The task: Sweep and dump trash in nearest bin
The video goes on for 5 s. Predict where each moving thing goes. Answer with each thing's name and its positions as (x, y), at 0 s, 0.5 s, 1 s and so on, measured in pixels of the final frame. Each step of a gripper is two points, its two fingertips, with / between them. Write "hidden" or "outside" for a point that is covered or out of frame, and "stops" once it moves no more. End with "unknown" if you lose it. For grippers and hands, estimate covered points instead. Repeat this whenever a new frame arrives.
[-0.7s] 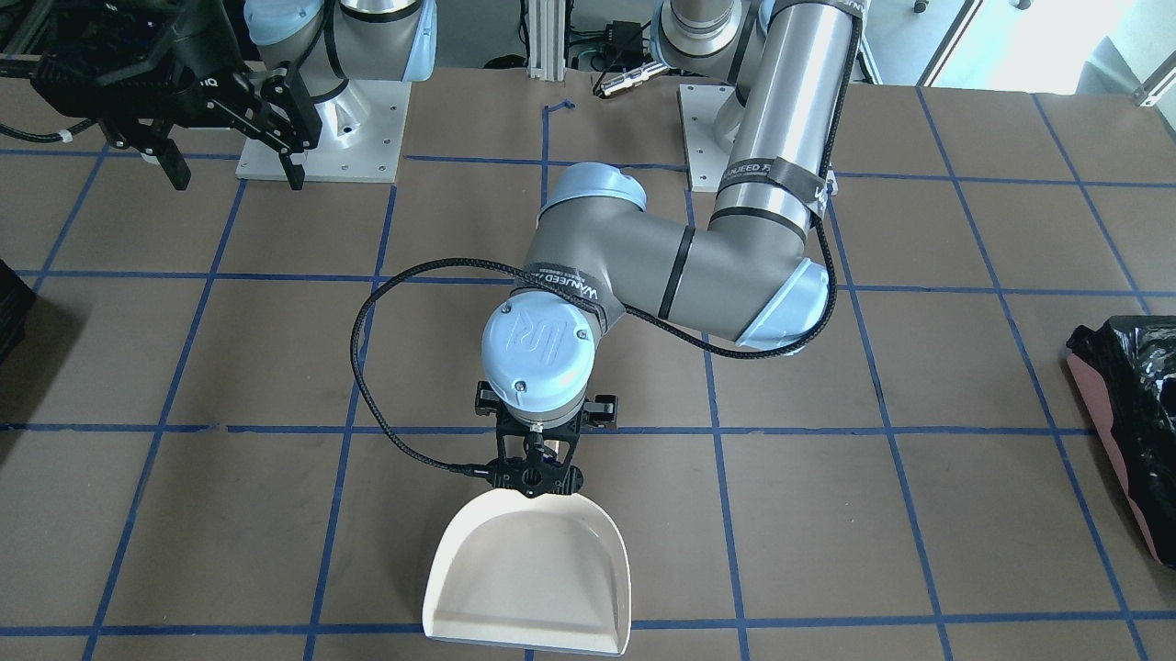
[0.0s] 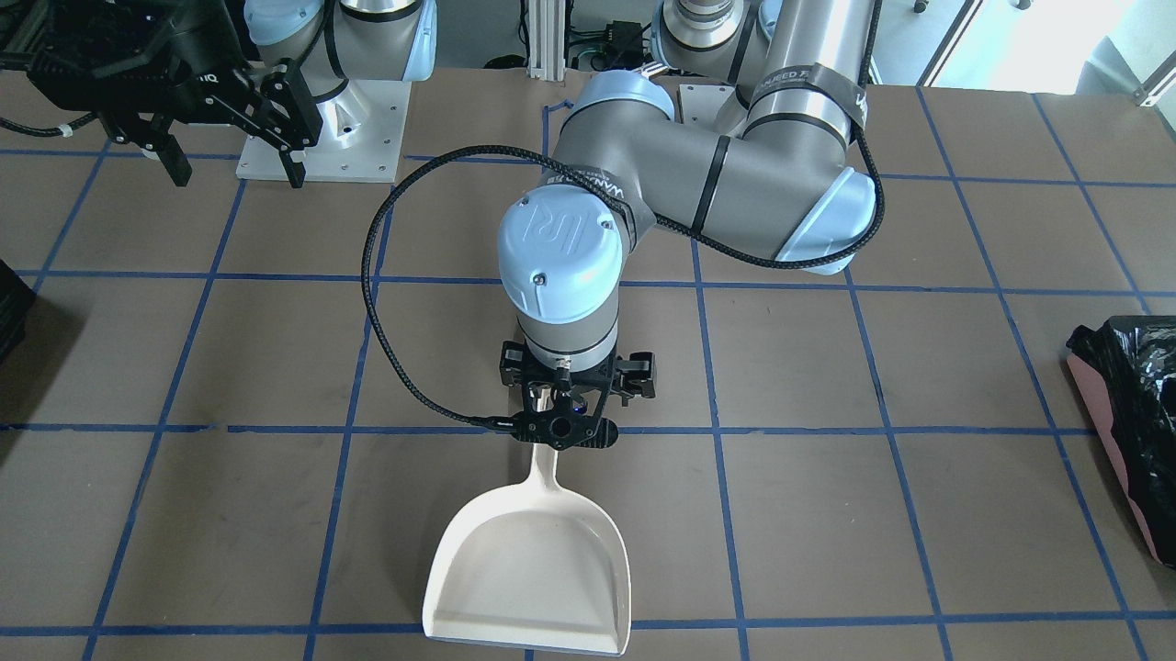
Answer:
robot's left gripper: (622, 398)/(543, 392) (697, 376)/(610, 376) (780, 336)/(683, 340) (826, 275)/(725, 280) (847, 241)/(747, 242) (836, 231)/(741, 230) (837, 237)/(742, 235) (842, 239)/(747, 237) (843, 240)/(750, 239) (891, 254)/(799, 253) (979, 253)/(887, 258)

